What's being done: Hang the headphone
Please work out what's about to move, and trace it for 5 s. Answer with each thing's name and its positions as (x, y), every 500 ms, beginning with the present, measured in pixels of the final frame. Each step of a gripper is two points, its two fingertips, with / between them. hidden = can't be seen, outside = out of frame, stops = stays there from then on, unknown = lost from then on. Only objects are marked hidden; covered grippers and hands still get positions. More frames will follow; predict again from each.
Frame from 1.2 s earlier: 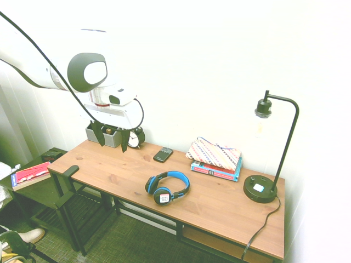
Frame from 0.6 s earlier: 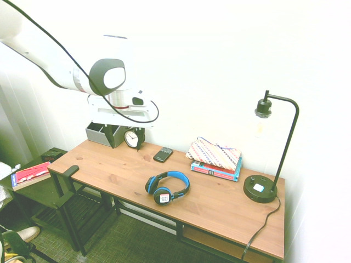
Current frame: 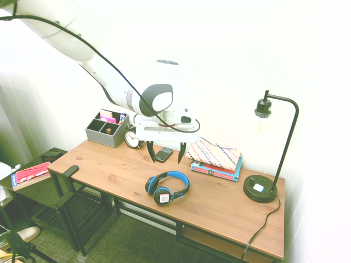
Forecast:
black and blue headphones: (167, 187) (167, 187) (167, 187) (167, 187) (161, 186) (153, 173) (126, 163) (75, 168) (39, 175) (42, 189) (45, 201)
gripper: (176, 159)/(154, 158) (188, 172)/(168, 170) (194, 179)/(174, 177) (190, 180)/(174, 179) (184, 181)/(176, 180) (179, 183)/(178, 183) (151, 148)/(150, 148) (80, 144)/(79, 144) (66, 167)/(65, 167) (65, 181)/(64, 181) (69, 192)/(68, 193)

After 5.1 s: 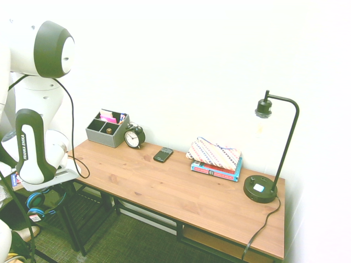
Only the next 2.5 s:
black and blue headphones: (46, 203) (50, 206) (56, 208) (72, 206) (67, 207) (66, 212)
gripper: (69, 193)/(68, 193) (75, 199)/(74, 199) (76, 198)/(75, 199) (70, 186)/(62, 187) (64, 153)/(47, 153) (108, 102)/(89, 98)

